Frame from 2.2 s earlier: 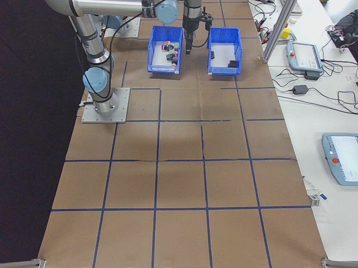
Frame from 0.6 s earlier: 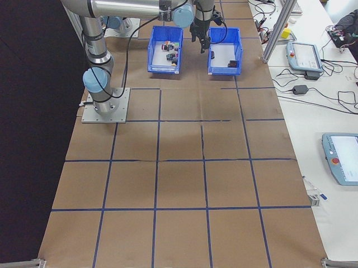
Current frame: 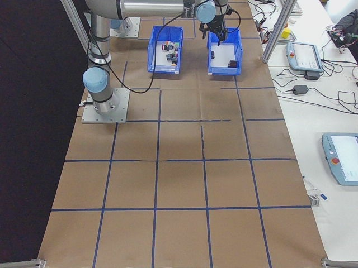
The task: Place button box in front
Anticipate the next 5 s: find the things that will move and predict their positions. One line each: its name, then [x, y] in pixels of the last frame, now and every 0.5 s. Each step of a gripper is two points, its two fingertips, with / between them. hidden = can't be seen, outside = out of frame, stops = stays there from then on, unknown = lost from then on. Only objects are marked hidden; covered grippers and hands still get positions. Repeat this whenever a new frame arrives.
blue bin with colored buttons: [166, 50] [166, 50] [166, 50] [166, 50] [166, 50] [166, 50] [167, 48] [169, 46] [181, 45] [207, 47] [225, 47]
blue bin with dark cylinders: [225, 51] [225, 51] [225, 51] [226, 50] [228, 49] [230, 48] [229, 61] [227, 75] [222, 86] [212, 93] [204, 95]
left gripper: [219, 45]/[204, 39] [222, 37]/[206, 35] [218, 37]/[202, 37] [215, 39]/[202, 39] [215, 40]/[208, 40] [216, 41]/[213, 41] [214, 52]/[211, 52] [212, 63]/[209, 63] [207, 72]/[204, 72] [198, 79]/[195, 79] [190, 82]/[186, 82]
right gripper: outside outside outside outside outside [149, 38]/[162, 39] [151, 39]/[160, 40] [154, 40]/[159, 40] [166, 41]/[169, 41] [190, 41]/[194, 41] [208, 42]/[211, 42]

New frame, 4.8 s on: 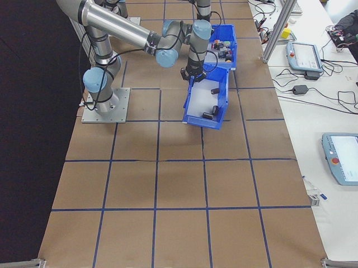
blue bin with colored buttons: [220, 47] [231, 47] [233, 48] [229, 50] [227, 51] stops
blue bin with dark cylinders: [207, 96] [200, 94] [193, 93] [188, 91] [183, 86] [180, 77] [177, 67] [177, 64] [178, 62] stops
left gripper: [194, 83]/[190, 82] [186, 82]/[182, 82] [179, 81]/[175, 81] [172, 80]/[169, 80] [167, 76]/[164, 76] [164, 67]/[161, 67] [161, 57]/[158, 57] [162, 55]/[159, 55] [164, 54]/[160, 54] [164, 52]/[160, 52] [170, 50]/[162, 50]
right gripper: [203, 42]/[206, 42] [213, 43]/[216, 43] [216, 44]/[219, 44] [213, 44]/[216, 44] [211, 45]/[215, 45] outside outside outside outside outside outside

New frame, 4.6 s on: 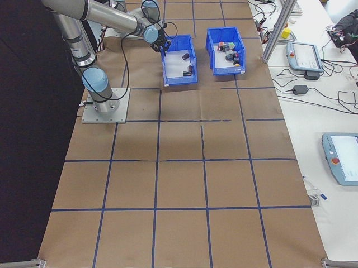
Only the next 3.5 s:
left gripper: [164, 52]/[161, 52] [172, 49]/[163, 49] [180, 47]/[166, 47] [183, 50]/[170, 46] [185, 54]/[176, 45] [185, 56]/[178, 45] [181, 54]/[178, 44] [178, 52]/[178, 44]

